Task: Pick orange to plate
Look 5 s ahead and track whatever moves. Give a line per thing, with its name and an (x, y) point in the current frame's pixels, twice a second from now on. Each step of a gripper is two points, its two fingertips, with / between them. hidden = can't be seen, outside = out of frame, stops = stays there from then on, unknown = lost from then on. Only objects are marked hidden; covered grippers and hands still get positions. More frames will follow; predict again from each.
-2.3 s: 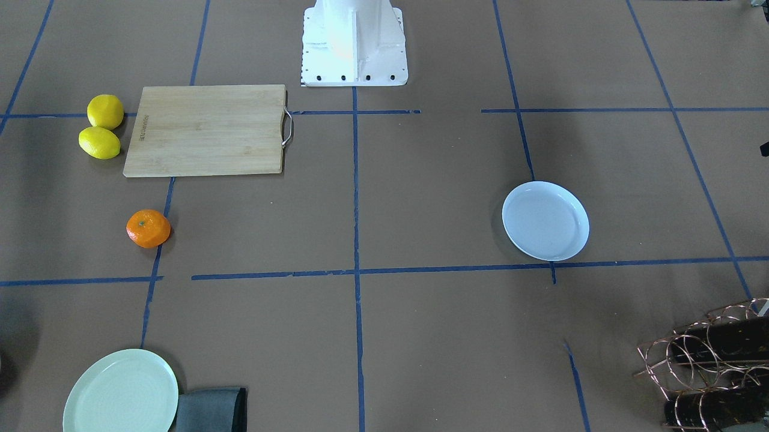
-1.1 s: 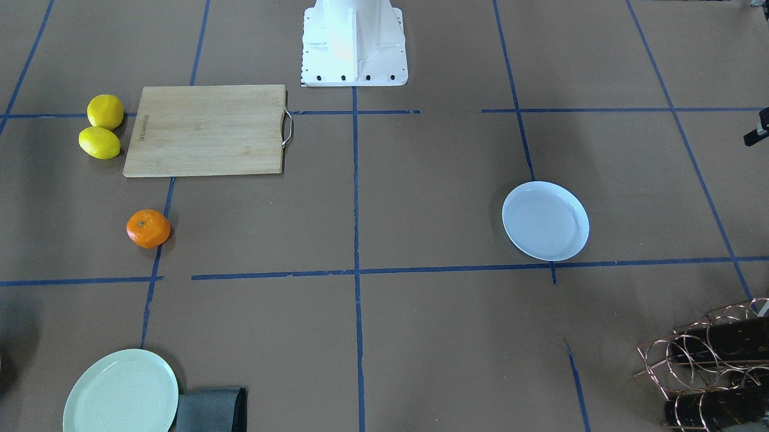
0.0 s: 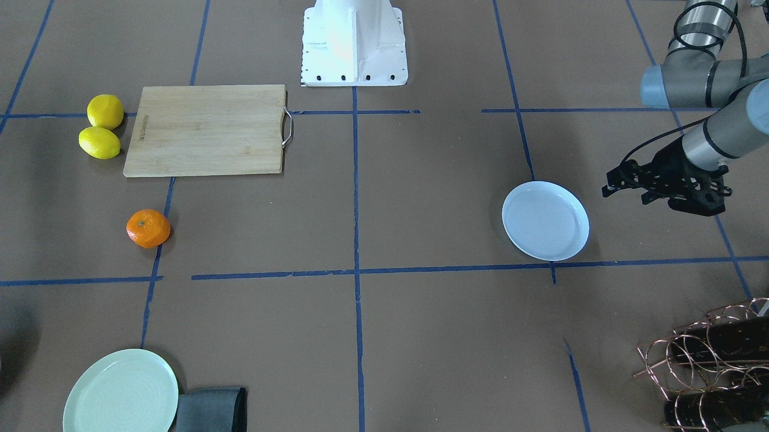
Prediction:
light blue plate: (546, 221) (546, 221) (545, 221) (523, 225) (502, 228) (445, 224) (376, 218) (358, 217) stops
robot's left gripper: (636, 206)/(599, 199) (608, 218)/(572, 213) (594, 218)/(564, 214) (574, 219)/(570, 218) (524, 227)/(523, 227) (436, 209)/(434, 209) (401, 210)/(399, 210) (398, 209)/(394, 209) (407, 207)/(383, 205) (418, 203)/(393, 200) (419, 203)/(394, 200)
robot's right gripper: outside outside outside outside outside outside outside outside (31, 181)/outside (123, 184)/(73, 192) (156, 199)/(109, 203)

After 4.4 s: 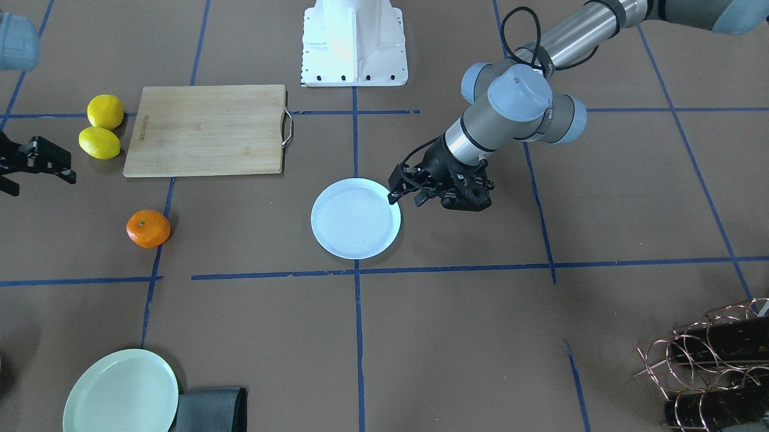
orange: (148, 228) (148, 228) (148, 228) (148, 228) (148, 228) (148, 228) (148, 228) (148, 228) (163, 225) (188, 220) (216, 214)
robot's left gripper: (417, 203)/(392, 200) (419, 203)/(394, 200) (419, 203)/(394, 200) (419, 203)/(394, 200) (419, 202)/(394, 200) (419, 202)/(393, 200) (423, 203)/(397, 200) (424, 203)/(398, 201) (423, 202)/(397, 199) (447, 188)/(421, 183) (552, 172)/(527, 163)
robot's right gripper: (106, 181)/(56, 190) (153, 195)/(105, 200) (164, 215)/(121, 217) (175, 226)/(132, 228) (172, 229)/(129, 231) (168, 227)/(124, 229) (174, 224)/(131, 226) (177, 225)/(134, 227) (174, 230)/(134, 231) (197, 225)/(162, 228) (294, 198)/(262, 200)

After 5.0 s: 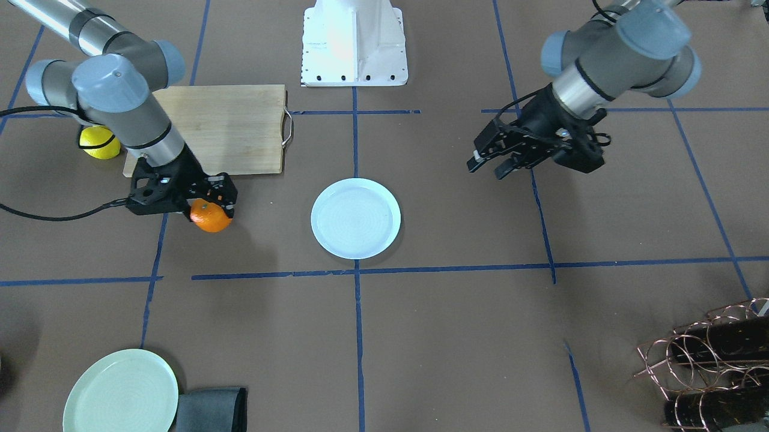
orange: (210, 215) (291, 210) (348, 208) (349, 213) stops
robot's left gripper: (546, 172)/(520, 163) (590, 172)/(563, 161) (590, 173)/(563, 162) (590, 173)/(563, 162) (590, 174)/(563, 163) (591, 173)/(563, 163) (592, 176)/(565, 165) (675, 203)/(643, 190) outside outside outside
robot's right gripper: (286, 200)/(255, 203) (354, 197)/(323, 199) (368, 214)/(336, 214) (369, 222)/(337, 222) (370, 222)/(338, 222) (374, 218)/(333, 219) (314, 195)/(271, 198) (137, 200)/(96, 204) outside outside outside

